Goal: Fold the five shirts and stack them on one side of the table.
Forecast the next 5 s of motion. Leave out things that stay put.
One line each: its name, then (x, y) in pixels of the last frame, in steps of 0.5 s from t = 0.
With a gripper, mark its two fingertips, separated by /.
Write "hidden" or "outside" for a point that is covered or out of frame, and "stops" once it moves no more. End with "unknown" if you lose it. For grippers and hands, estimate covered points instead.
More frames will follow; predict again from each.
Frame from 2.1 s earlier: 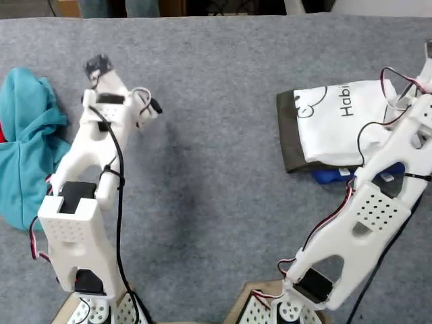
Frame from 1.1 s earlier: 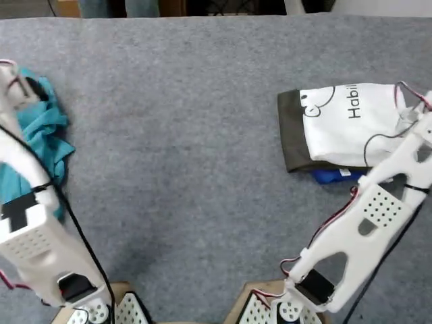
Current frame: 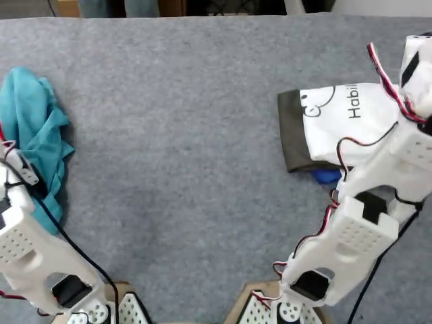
teal shirt: (28, 150) (63, 149) (124, 162) (132, 175) (132, 175) (132, 174) (132, 174) (132, 175) (135, 167) (138, 166) (140, 164)
left gripper: (35, 197)/(41, 194) (104, 176)/(110, 175) (183, 202)/(191, 205) (142, 191)/(162, 195) (103, 210)/(130, 207) (64, 229)/(97, 219) (47, 236)/(82, 225) (47, 236)/(82, 225) (47, 236)/(82, 225) (55, 205)/(91, 192) (61, 181)/(97, 167)
right gripper: (402, 111)/(425, 123) (389, 117)/(413, 124) (313, 124)/(340, 126) (273, 125)/(301, 124) (222, 143)/(246, 141) (170, 160)/(192, 159) (159, 173)/(167, 171) (161, 173)/(167, 171) (189, 140)/(195, 137) (206, 125)/(219, 122) (215, 116)/(234, 112)

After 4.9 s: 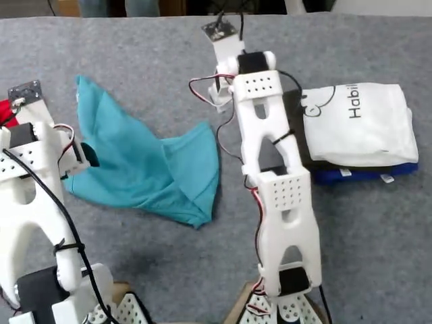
teal shirt: (140, 164) (140, 164) (140, 164) (140, 163) (150, 155) (171, 135) (184, 123) (185, 125) (181, 126) (160, 128) (135, 132)
left gripper: (62, 180)/(99, 166) (58, 189)/(92, 173) (55, 194)/(88, 178) (55, 194)/(87, 177) (58, 183)/(90, 164) (67, 156)/(98, 132) (93, 131)/(121, 109) (117, 119)/(126, 113) (104, 112)/(110, 110) (73, 108)/(79, 105) (39, 103)/(45, 100)
right gripper: (219, 113)/(238, 109) (198, 126)/(218, 121) (184, 135)/(205, 129) (197, 132)/(204, 129) (222, 117)/(228, 115) (262, 91)/(269, 89) (286, 76)/(293, 74) (286, 76)/(293, 74) (285, 76)/(291, 74) (250, 84)/(265, 80) (208, 94)/(233, 88)

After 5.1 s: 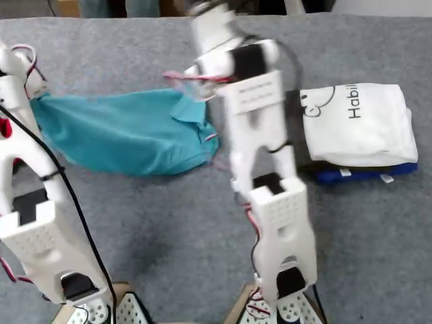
teal shirt: (130, 132) (123, 136) (123, 137) (130, 126) (126, 124) (118, 124) (115, 124) (119, 128) (128, 135) (142, 144) (151, 148)
left gripper: (32, 102)/(38, 99) (28, 130)/(34, 126) (31, 136)/(36, 133) (46, 131)/(52, 128) (36, 124)/(42, 121) (22, 133)/(27, 130) (21, 139)/(26, 136) (27, 144)/(32, 141) (32, 145)/(38, 142) (64, 160)/(71, 158) (84, 165)/(91, 163)
right gripper: (199, 97)/(226, 89) (150, 171)/(169, 166) (182, 155)/(188, 153) (222, 112)/(228, 109) (201, 114)/(220, 108) (150, 143)/(168, 134) (143, 147)/(152, 142) (163, 137)/(169, 133) (190, 130)/(196, 126) (203, 143)/(209, 139) (211, 144)/(218, 140)

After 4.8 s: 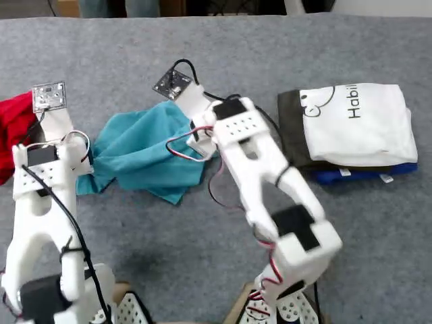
left gripper: (84, 169)/(90, 167) (85, 161)/(91, 159) (86, 158)/(92, 156) (86, 159)/(92, 157) (84, 159)/(91, 157) (84, 159)/(90, 157) (84, 159)/(90, 157) (84, 159)/(90, 157) (84, 160)/(91, 158) (80, 170)/(87, 167) (76, 184)/(83, 182)
right gripper: (211, 151)/(217, 147) (212, 133)/(221, 129) (213, 121)/(235, 120) (176, 163)/(193, 168) (149, 176)/(170, 190) (146, 177)/(167, 191) (148, 178)/(167, 188) (150, 178)/(167, 186) (169, 184)/(179, 188) (201, 176)/(208, 176) (206, 175)/(216, 176)

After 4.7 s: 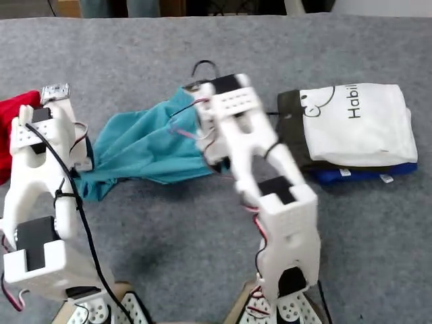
teal shirt: (154, 142) (151, 149) (148, 156) (147, 157) (147, 158) (148, 158) (147, 156) (145, 152) (143, 148) stops
left gripper: (76, 176)/(84, 173) (76, 190)/(83, 188) (75, 205)/(82, 203) (77, 211)/(84, 209) (79, 214)/(86, 212) (79, 214)/(86, 212) (79, 213)/(86, 211) stops
right gripper: (217, 168)/(224, 167) (199, 179)/(211, 182) (181, 190)/(198, 197) (168, 180)/(186, 188) (168, 174)/(183, 181) (182, 184)/(190, 185) (185, 168)/(192, 168) (185, 146)/(192, 145) (185, 124)/(192, 121) (189, 109)/(209, 106) (193, 113)/(218, 116)

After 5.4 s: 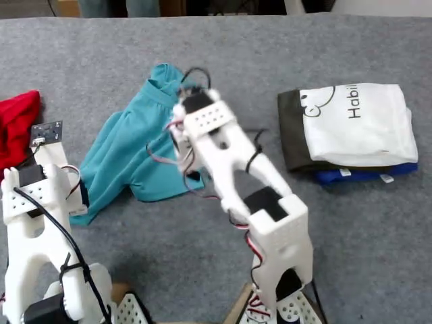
teal shirt: (143, 147) (143, 147) (143, 147) (144, 148) (152, 149) (157, 149) (157, 149) (155, 143) (150, 130) (135, 46) (128, 81)
left gripper: (79, 210)/(86, 208) (79, 210)/(86, 208) (79, 210)/(86, 208) (75, 209)/(87, 204) (62, 204)/(91, 194) (64, 197)/(101, 180) (88, 194)/(119, 180) (101, 181)/(118, 175) (90, 136)/(97, 134) (49, 28)/(55, 26) (41, 76)/(47, 72)
right gripper: (181, 165)/(199, 180) (172, 170)/(192, 184) (170, 175)/(188, 186) (182, 181)/(193, 185) (222, 156)/(229, 156) (240, 137)/(246, 137) (237, 136)/(243, 136) (237, 132)/(244, 132) (238, 124)/(245, 124) (228, 15)/(235, 13) (208, 46)/(215, 44)

